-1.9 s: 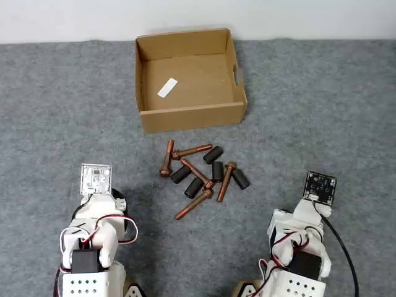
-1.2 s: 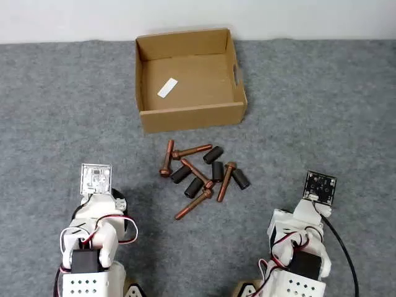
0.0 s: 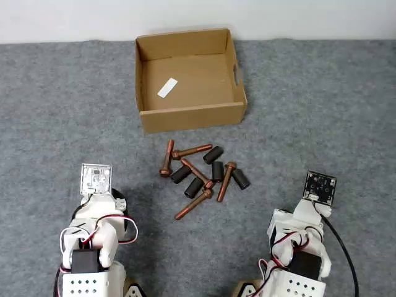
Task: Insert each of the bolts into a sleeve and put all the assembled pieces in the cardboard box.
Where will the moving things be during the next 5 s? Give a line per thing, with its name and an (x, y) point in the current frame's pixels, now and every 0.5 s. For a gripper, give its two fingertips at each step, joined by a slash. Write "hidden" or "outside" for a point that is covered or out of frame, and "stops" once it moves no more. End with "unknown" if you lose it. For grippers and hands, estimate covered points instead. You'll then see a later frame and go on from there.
left gripper: (110, 195)/(116, 195) (110, 195)/(116, 195) (110, 195)/(116, 195) (110, 195)/(116, 195) (110, 195)/(116, 195) (110, 195)/(116, 195) (110, 195)/(116, 195) (110, 195)/(116, 195) (110, 195)/(116, 195) (110, 197)/(116, 197) (123, 183)/(130, 184)
right gripper: (285, 215)/(291, 217) (284, 214)/(290, 215) (272, 201)/(279, 202) (257, 186)/(264, 185) (241, 174)/(251, 170) (236, 177)/(249, 171) (233, 180)/(246, 173) (236, 176)/(248, 170) (254, 176)/(267, 171) (277, 186)/(291, 184) (296, 192)/(309, 192)

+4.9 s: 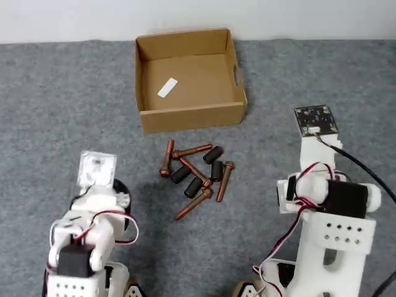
black sleeve: hidden hidden hidden hidden hidden hidden hidden (300, 196) (270, 189) (237, 186) (225, 189)
copper bolt: (194, 204) (194, 204) (194, 204) (194, 204) (194, 204) (197, 204) (199, 191) (190, 176) (164, 165) (147, 157) (137, 157)
left gripper: (111, 184)/(118, 185) (172, 178)/(180, 182) (191, 181)/(202, 191) (198, 185)/(210, 197) (195, 189)/(208, 203) (197, 196)/(206, 205) (200, 183)/(207, 190) (188, 169)/(197, 175) (158, 160)/(170, 164) (136, 151)/(151, 152) (121, 149)/(140, 147)
right gripper: (295, 191)/(308, 191) (301, 195)/(315, 196) (305, 196)/(319, 197) (307, 196)/(321, 198) (307, 196)/(321, 198) (307, 196)/(321, 198) (306, 198)/(320, 199) (293, 196)/(308, 197) (261, 189)/(277, 190) (226, 185)/(245, 185) (215, 191)/(233, 187)

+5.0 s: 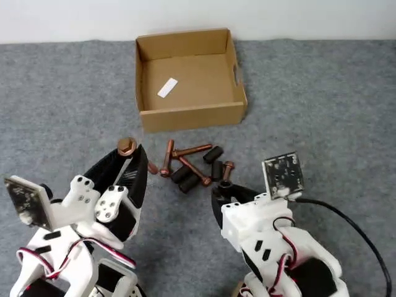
black sleeve: (225, 189) (202, 197) (192, 202) (192, 202) (192, 202) (190, 202) (190, 203) (200, 195) (215, 184) hidden (207, 71)
copper bolt: (137, 157) (148, 161) (172, 172) (178, 174) (180, 179) (187, 193) (189, 196) (200, 190) (220, 156) (219, 99) (204, 74)
left gripper: (121, 149)/(140, 147) (131, 155)/(150, 152) (156, 163)/(173, 162) (163, 165)/(180, 165) (168, 170)/(185, 171) (177, 184)/(197, 188) (175, 182)/(202, 189) (152, 169)/(171, 176) (114, 170)/(120, 170) (107, 193)/(113, 193) (110, 194)/(116, 194)
right gripper: (215, 191)/(233, 187) (193, 200)/(210, 191) (183, 205)/(201, 195) (182, 205)/(199, 194) (183, 204)/(199, 193) (183, 205)/(198, 191) (183, 205)/(198, 191) (192, 197)/(209, 185) (210, 161)/(228, 155) (209, 103)/(226, 100) (196, 78)/(212, 75)

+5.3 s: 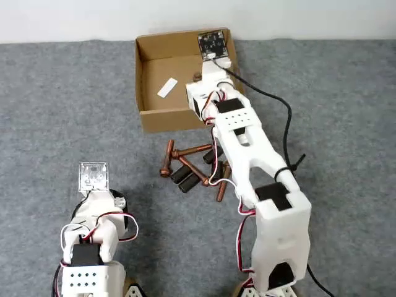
copper bolt: (199, 85) hidden hidden hidden hidden (201, 105) stops
black sleeve: (217, 171) (217, 171) (217, 171) (217, 171) (217, 171) (217, 171) (214, 167) (211, 158) hidden (296, 184) (299, 190)
left gripper: (110, 194)/(116, 194) (110, 194)/(116, 194) (110, 194)/(116, 194) (109, 194)/(115, 194) (108, 194)/(114, 194) (107, 194)/(113, 194) (107, 193)/(113, 193) (106, 192)/(112, 192) (105, 190)/(111, 190) (137, 166)/(143, 166) (169, 164)/(179, 166)
right gripper: (192, 89)/(207, 86) (195, 107)/(209, 105) (200, 105)/(218, 101) (202, 128)/(221, 125) (205, 151)/(223, 149) (207, 170)/(224, 169) (208, 167)/(221, 165) (204, 157)/(218, 155) (239, 151)/(254, 152) (288, 181)/(304, 184) (290, 186)/(307, 191)

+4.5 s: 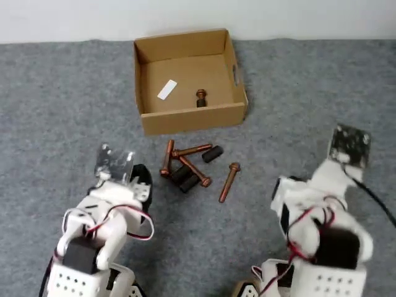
black sleeve: (296, 184) (299, 190) (303, 196) (303, 197) (303, 197) (303, 197) (291, 197) (275, 197) (253, 199) (230, 200) (207, 202)
copper bolt: (230, 182) (230, 182) (230, 182) (230, 182) (230, 182) (231, 176) hidden hidden hidden hidden (179, 174)
left gripper: (137, 166)/(143, 166) (169, 164)/(179, 166) (201, 162)/(214, 166) (221, 167)/(237, 172) (227, 172)/(238, 175) (229, 165)/(238, 168) (213, 167)/(224, 170) (194, 171)/(205, 174) (184, 170)/(197, 172) (176, 168)/(192, 170) (168, 166)/(187, 167)
right gripper: (288, 181)/(304, 184) (290, 186)/(307, 191) (293, 191)/(310, 197) (293, 192)/(311, 198) (293, 192)/(311, 198) (293, 192)/(311, 198) (281, 193)/(298, 198) (265, 195)/(283, 199) (244, 197)/(261, 197) (221, 200)/(238, 196) (198, 204)/(215, 194)

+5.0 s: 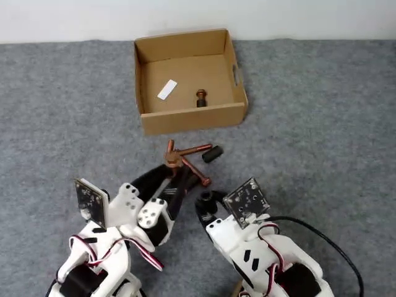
black sleeve: (207, 202) (204, 203) (201, 205) (199, 205) (198, 205) (199, 205) (200, 204) (202, 204) (222, 182) (222, 120) hidden
copper bolt: (179, 174) (184, 175) (190, 177) (190, 177) (191, 188) (194, 196) (198, 198) (201, 200) (222, 177) (222, 116) hidden
left gripper: (168, 166)/(187, 167) (173, 168)/(191, 169) (179, 169)/(195, 170) (179, 170)/(194, 171) (180, 182)/(196, 184) (175, 187)/(190, 189) (165, 182)/(175, 183) (154, 176)/(160, 176) (114, 183)/(120, 183) (100, 195)/(106, 195) (100, 197)/(106, 197)
right gripper: (198, 204)/(215, 194) (195, 207)/(212, 195) (193, 210)/(209, 196) (191, 211)/(207, 196) (190, 210)/(206, 196) (191, 210)/(207, 195) (193, 208)/(209, 193) (194, 207)/(211, 192) (213, 181)/(232, 174) (212, 119)/(230, 116) (208, 91)/(225, 89)

